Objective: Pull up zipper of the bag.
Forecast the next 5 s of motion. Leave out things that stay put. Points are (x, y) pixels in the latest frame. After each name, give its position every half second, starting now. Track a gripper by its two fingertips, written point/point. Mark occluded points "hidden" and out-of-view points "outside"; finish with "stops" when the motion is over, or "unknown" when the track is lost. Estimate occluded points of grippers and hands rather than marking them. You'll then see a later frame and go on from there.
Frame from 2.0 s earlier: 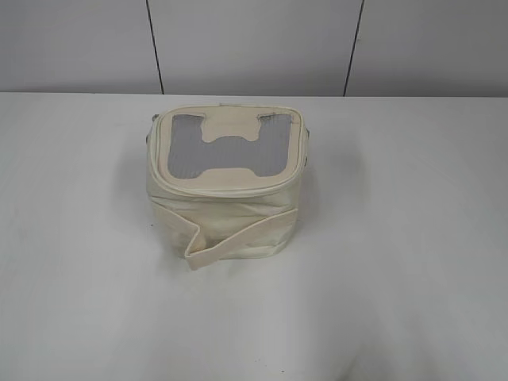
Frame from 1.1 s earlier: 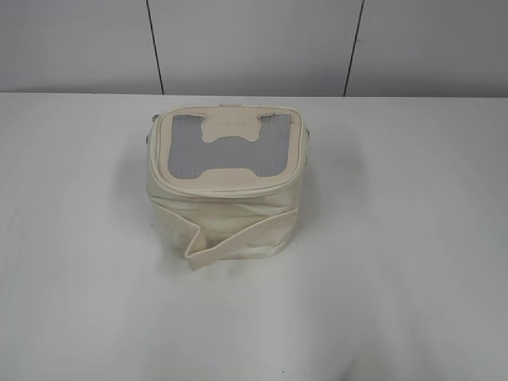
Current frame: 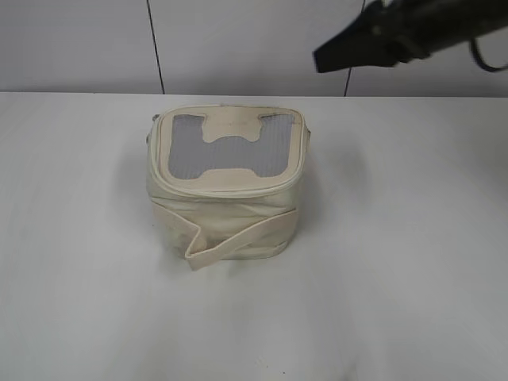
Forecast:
robot's left gripper: outside outside outside outside outside (25, 122)/(38, 122) (52, 119)/(65, 128) (113, 134)/(124, 152) (128, 124)/(138, 143) (146, 119)/(155, 136) (150, 128)/(158, 144)
robot's right gripper: (316, 60)/(331, 58) (211, 81)/(221, 78) (192, 112)/(200, 108) (199, 110)/(199, 110) (195, 99)/(207, 90) (201, 114)/(203, 113) stops

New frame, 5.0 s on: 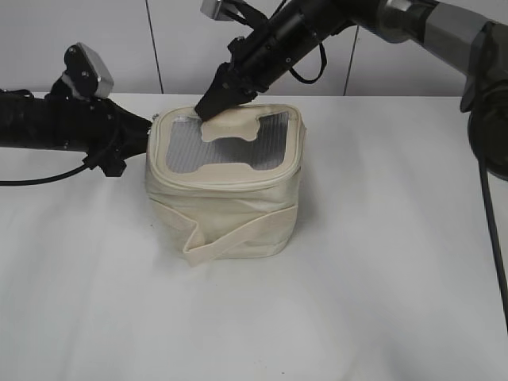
metal ring zipper pull: (149, 131) (149, 131) (147, 131) (133, 137) (130, 171) (175, 224) (228, 225) (221, 223) (220, 223) (224, 218) (223, 219)
robot's left gripper: (150, 129)/(159, 145) (159, 134)/(163, 142) (153, 141)/(153, 141) (118, 149)/(118, 149) (108, 185)/(108, 185) (169, 251)/(169, 251) (231, 248)/(231, 249) (216, 202)/(240, 229) (132, 59)/(148, 64) (244, 90)/(255, 99) (248, 102)/(259, 111)
robot's right gripper: (200, 114)/(202, 113) (200, 114)/(202, 113) (200, 114)/(202, 114) (200, 114)/(201, 113) (195, 114)/(197, 114) (195, 114)/(197, 114) (195, 115)/(197, 115) (215, 75)/(235, 77) (315, 29)/(328, 38) (370, 106)/(387, 108) (349, 138)/(368, 138)

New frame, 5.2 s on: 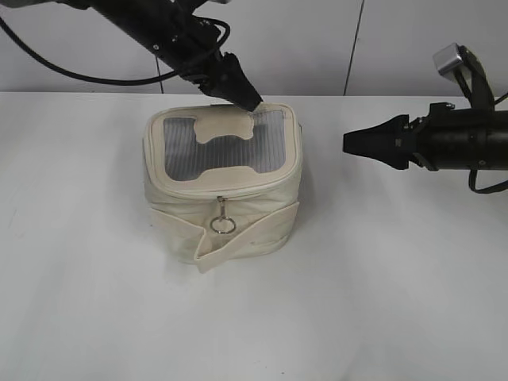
robot's left gripper: (246, 96)/(257, 106) (244, 103)/(254, 113) (243, 116)/(244, 117) stops
robot's right gripper: (347, 142)/(366, 141) (347, 141)/(367, 139) (333, 152)/(352, 142) (304, 166)/(320, 153) (302, 160)/(317, 147) (297, 161)/(312, 149) (284, 161)/(300, 148) (280, 151)/(292, 141) (283, 156)/(284, 155) (305, 177)/(306, 177) (291, 200)/(291, 200)

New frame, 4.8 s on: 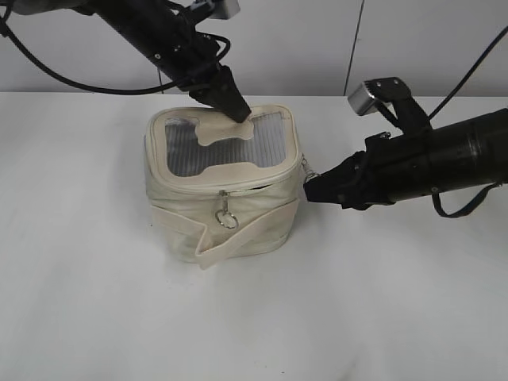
metal ring zipper pull: (226, 213) (221, 210) (209, 209) (208, 211) stops
metal ring zipper pull: (310, 174) (242, 208) hidden hidden (224, 214) stops
robot's left gripper: (243, 115)/(245, 116) (248, 116)/(249, 117) (252, 117)/(254, 117) (229, 62)/(239, 62) (110, 72)/(125, 75) outside stops
robot's right gripper: (310, 190)/(310, 190) (234, 234)/(235, 234) (192, 227)/(193, 227) (271, 228)/(302, 217) (433, 209)/(472, 199) (274, 103)/outside outside stops

